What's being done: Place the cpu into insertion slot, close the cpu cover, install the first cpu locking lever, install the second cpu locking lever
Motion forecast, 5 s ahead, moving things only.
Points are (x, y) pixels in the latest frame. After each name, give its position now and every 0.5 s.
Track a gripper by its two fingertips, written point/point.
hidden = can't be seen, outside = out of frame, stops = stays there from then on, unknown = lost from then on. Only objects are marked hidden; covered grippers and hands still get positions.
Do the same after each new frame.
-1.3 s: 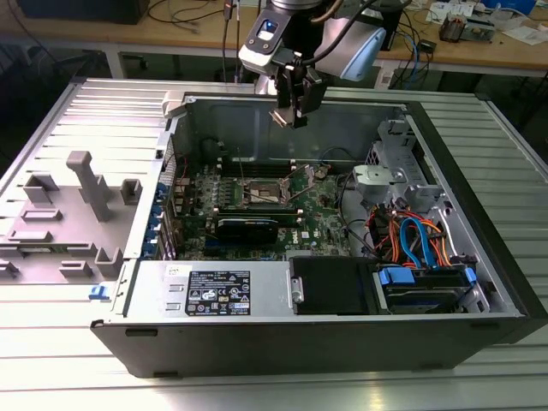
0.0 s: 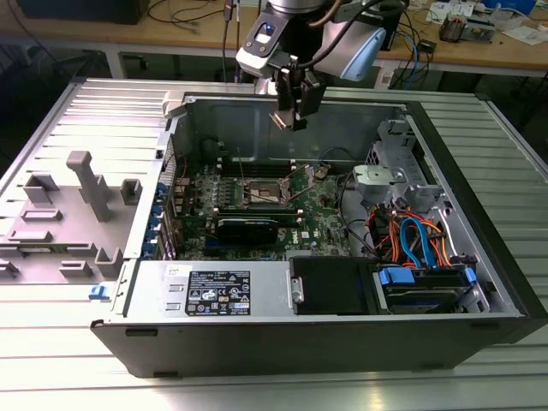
cpu chip: (287, 119) (287, 120) (287, 122) (287, 123) (287, 124) (287, 125) (287, 126) (287, 127) (287, 128) (286, 129) (281, 130)
gripper: (297, 128)/(285, 112) (297, 131)/(285, 116) (296, 135)/(286, 119) (296, 135)/(286, 119) (296, 135)/(286, 119) (296, 135)/(286, 119) (296, 135)/(286, 119) (296, 136)/(286, 119) (295, 138)/(287, 121) (293, 139)/(287, 122) (288, 139)/(281, 123)

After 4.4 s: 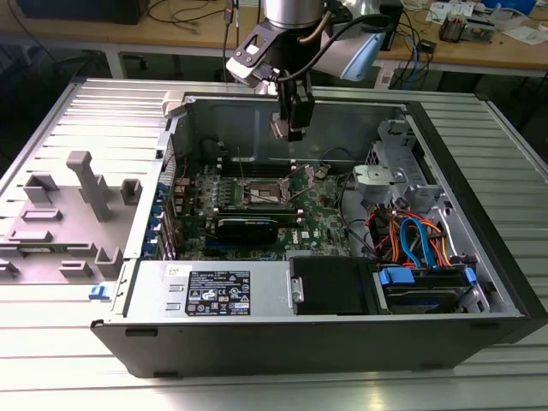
cpu chip: (287, 128) (281, 129) (281, 131) (282, 132) (282, 133) (282, 133) (282, 133) (282, 135) stops
gripper: (294, 139)/(288, 122) (288, 139)/(282, 123) (287, 141)/(281, 124) (286, 143)/(282, 126) (286, 144)/(282, 127) (286, 144)/(282, 127) (286, 144)/(283, 127) (285, 145)/(284, 128) (285, 145)/(284, 128) (285, 146)/(284, 129) (284, 150)/(283, 133)

